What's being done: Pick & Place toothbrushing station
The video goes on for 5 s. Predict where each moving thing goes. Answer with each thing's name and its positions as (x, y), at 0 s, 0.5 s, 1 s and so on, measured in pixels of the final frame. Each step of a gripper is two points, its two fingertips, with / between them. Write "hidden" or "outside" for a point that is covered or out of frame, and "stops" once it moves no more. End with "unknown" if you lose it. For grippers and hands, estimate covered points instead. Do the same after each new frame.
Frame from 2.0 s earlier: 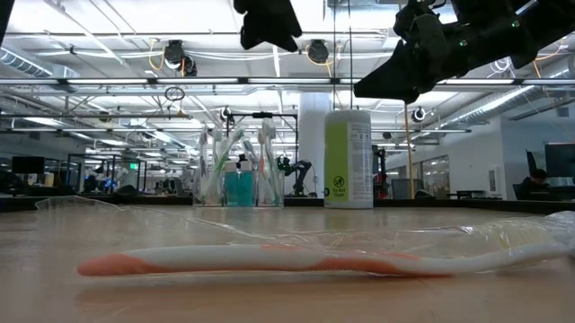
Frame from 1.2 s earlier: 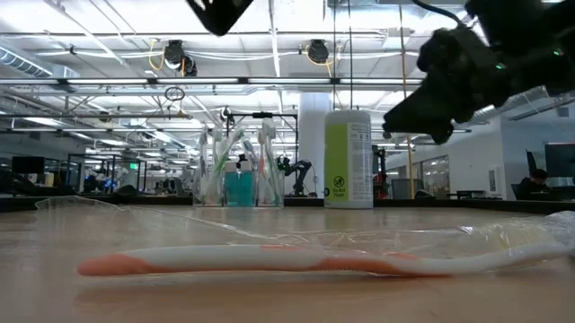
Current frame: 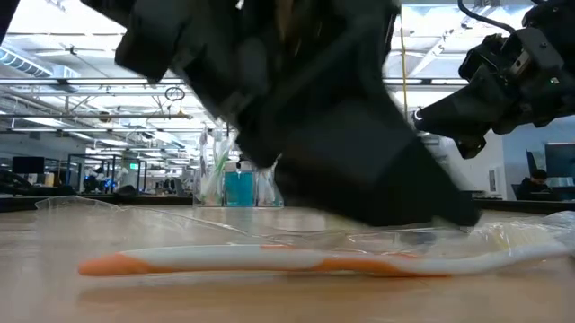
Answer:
wrapped orange and white toothbrush: (322, 255) (311, 253) (297, 174) (259, 77) (216, 32) (219, 97) (214, 132) (215, 160) (211, 164) stops
robot's left gripper: (435, 223)/(471, 200) (432, 253)/(454, 241) (383, 232)/(384, 231) (313, 36)/(313, 36) outside (231, 70)/(231, 70) (225, 99)/(225, 99) (229, 133)/(229, 133) (224, 138)/(225, 138) (209, 157)/(212, 158) (208, 147)/(220, 148)
robot's right gripper: (434, 129)/(430, 137) (434, 130)/(430, 138) (434, 130)/(430, 139) (434, 131)/(430, 138) (429, 121)/(424, 125) stops

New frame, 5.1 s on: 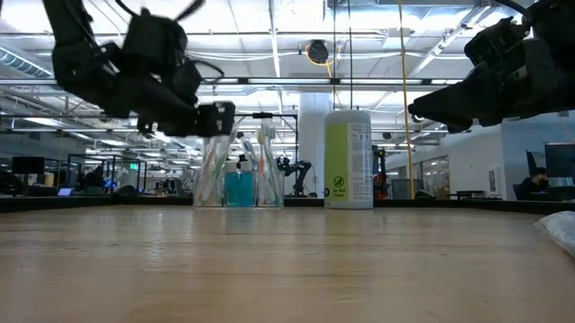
wrapped blue and white toothbrush: (564, 231) (564, 231) (564, 231) (556, 235) (535, 243) (459, 208) (346, 145) (284, 120) (297, 152) (290, 154) (287, 156)
robot's left gripper: (206, 135)/(220, 135) (245, 84)/(253, 75) (247, 93)/(254, 83) (244, 107)/(251, 97) (243, 109)/(250, 99) (242, 114)/(249, 103) (293, 35)/(291, 8) (353, 115)/(362, 89) (355, 121)/(363, 95) (349, 134)/(358, 113) (351, 128)/(352, 125)
robot's right gripper: (427, 118)/(422, 122) (415, 46)/(408, 51) (553, 90)/(495, 104) outside/(524, 210) outside/(547, 222) (534, 212)/(518, 209) (417, 98)/(408, 93) (371, 105)/(365, 100) (386, 135)/(381, 130) (361, 107)/(357, 102) (358, 110)/(353, 104)

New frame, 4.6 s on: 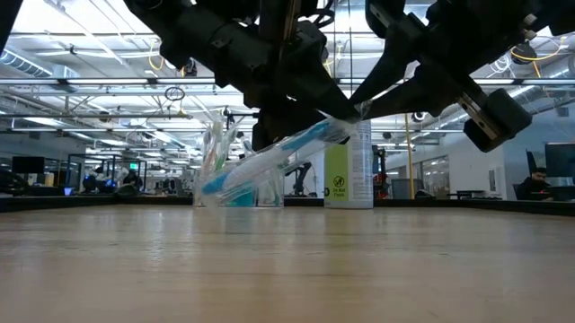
wrapped orange and white toothbrush: (209, 163) (209, 163) (209, 163) (209, 163) (209, 163) (209, 163) (209, 163) (209, 163) (204, 163) (191, 163) (181, 163)
wrapped blue and white toothbrush: (284, 150) (288, 158) (284, 138) (302, 87) (285, 109) (280, 151) (276, 156) (274, 160) (267, 164) (251, 165) (237, 163)
clear toothbrush holder with teal center: (239, 183) (239, 183) (239, 183) (239, 183) (239, 183) (239, 183) (239, 183) (239, 183) (233, 183) (219, 183) (208, 183)
robot's left gripper: (348, 136)/(356, 116) (351, 127)/(352, 125) (350, 124)/(351, 121) (325, 54)/(325, 54) (296, 82)/(296, 82) (296, 111)/(297, 111) (301, 113)/(302, 113) (287, 144)/(288, 144) (289, 134)/(290, 135) (269, 133)/(271, 134) (252, 133)/(255, 134)
robot's right gripper: (358, 109)/(353, 103) (362, 114)/(355, 105) (391, 97)/(383, 83) (362, 89)/(360, 77) (369, 127)/(365, 119) (404, 161)/(393, 156) (401, 163)/(391, 158) (401, 163)/(391, 159) (403, 164)/(393, 160) stops

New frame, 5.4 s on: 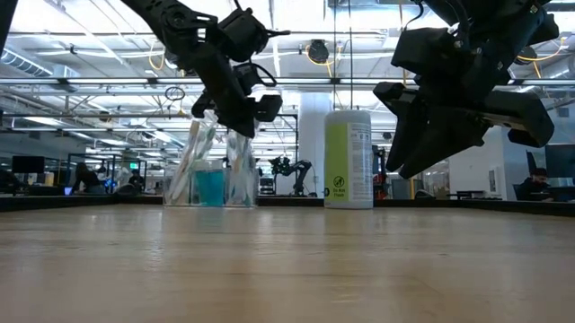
wrapped orange and white toothbrush: (183, 163) (177, 163) (175, 162) (173, 162) (168, 162) stops
wrapped blue and white toothbrush: (240, 162) (232, 162) (230, 161) (227, 161) (221, 161) stops
clear toothbrush holder with teal center: (210, 183) (202, 183) (200, 183) (198, 183) (193, 183) stops
robot's left gripper: (253, 135)/(254, 135) (237, 139)/(240, 140) (225, 149)/(228, 149) (220, 149)/(226, 152) (203, 152)/(213, 157) (198, 128)/(208, 132) (199, 123)/(210, 126) (195, 96)/(204, 96) (155, 44)/(162, 41) (152, 42)/(156, 36) (147, 27)/(144, 18)
robot's right gripper: (405, 166)/(395, 161) (405, 166)/(395, 161) (405, 166)/(395, 161) (405, 166)/(395, 161) (405, 166)/(395, 161) (405, 165)/(395, 161) (405, 165)/(394, 161) (428, 131)/(418, 130) (437, 22)/(428, 27) (440, 1)/(431, 8) outside

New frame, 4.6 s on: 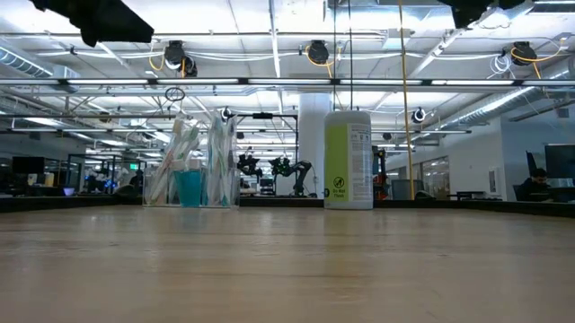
robot's left gripper: (153, 40)/(155, 33) (145, 25)/(141, 16) (130, 9)/outside outside (123, 21)/(111, 10) (125, 46)/(110, 32) (125, 56)/(110, 43) (125, 62)/(110, 50) stops
robot's right gripper: outside outside outside outside outside (493, 6)/(481, 17) (491, 32)/(478, 42) (488, 57)/(476, 66) (496, 63)/(483, 71) stops

